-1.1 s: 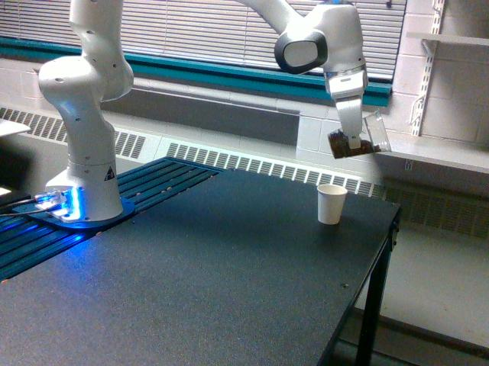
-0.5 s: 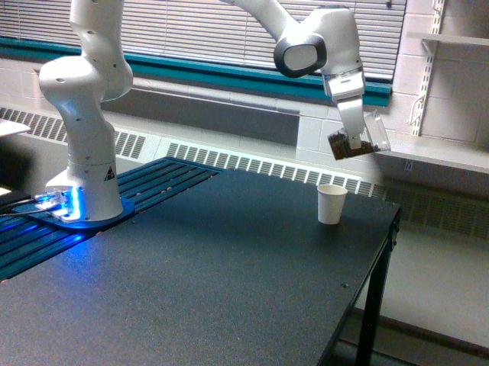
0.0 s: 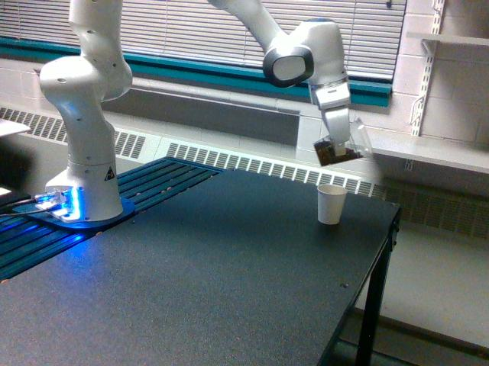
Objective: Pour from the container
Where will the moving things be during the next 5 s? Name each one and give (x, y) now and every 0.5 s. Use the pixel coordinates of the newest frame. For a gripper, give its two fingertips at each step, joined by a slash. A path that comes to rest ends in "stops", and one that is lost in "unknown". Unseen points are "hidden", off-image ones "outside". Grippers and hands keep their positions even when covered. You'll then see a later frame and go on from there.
clear plastic cup: (345, 145) (331, 148) (318, 151) (308, 154) (305, 157) (309, 160) (313, 162) stops
brown nuts: (332, 154) (319, 157) (306, 160) (297, 163) (294, 166) (298, 167) (302, 169) (303, 170) (303, 171) (304, 172) (307, 172)
gripper: (339, 149)/(339, 148) (320, 153)/(319, 152) (309, 154)/(308, 154) (303, 158)/(302, 157) (300, 161)/(299, 160) (303, 163)/(301, 163) (310, 165)/(308, 164) stops

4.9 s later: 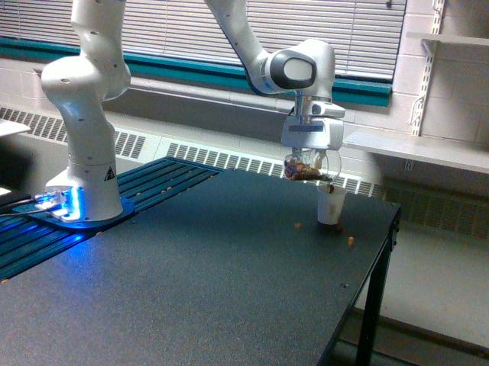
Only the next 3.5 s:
clear plastic cup: (313, 165) (315, 163) (317, 161) (315, 161) (313, 159) (312, 157) (312, 155) (311, 153)
gripper: (308, 167)/(306, 167) (310, 166)/(308, 166) (312, 163)/(310, 163) (310, 164)/(307, 164) (309, 161)/(307, 161) (308, 159)/(306, 159) (307, 158)/(304, 158) (306, 154)/(304, 155)

